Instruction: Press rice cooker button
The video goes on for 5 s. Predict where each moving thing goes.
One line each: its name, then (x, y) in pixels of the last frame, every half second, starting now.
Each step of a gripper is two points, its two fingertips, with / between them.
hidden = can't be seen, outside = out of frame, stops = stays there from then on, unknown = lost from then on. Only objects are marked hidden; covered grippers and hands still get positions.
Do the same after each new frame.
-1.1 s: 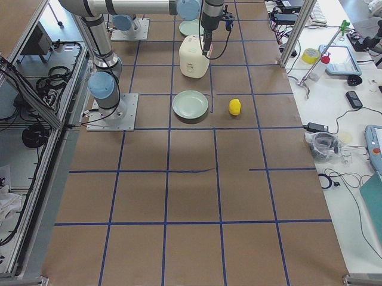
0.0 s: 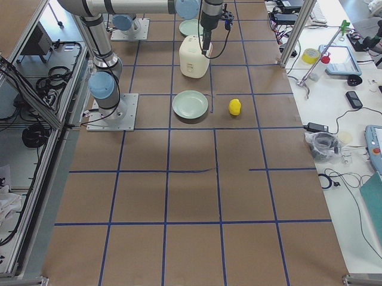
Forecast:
cream rice cooker lid: (195, 46) (195, 46) (195, 46) (195, 46) (195, 46) (195, 46) (195, 46) (195, 43) (196, 35) (197, 27) (198, 23)
black robot gripper: (203, 54)/(205, 54) (201, 50)/(203, 50) (200, 46)/(201, 46) (197, 45)/(199, 45) (195, 48)/(196, 48) (193, 48)/(195, 48) (192, 49)/(193, 49) (194, 49)/(195, 49) (200, 45)/(201, 45) (205, 41)/(207, 41) (209, 42)/(210, 42)

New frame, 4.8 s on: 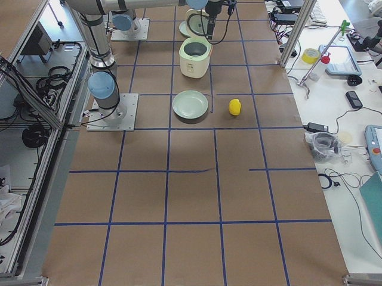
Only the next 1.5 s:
black robot gripper: (209, 39)/(210, 39) (209, 47)/(210, 47) (208, 55)/(210, 55) (207, 56)/(208, 56)

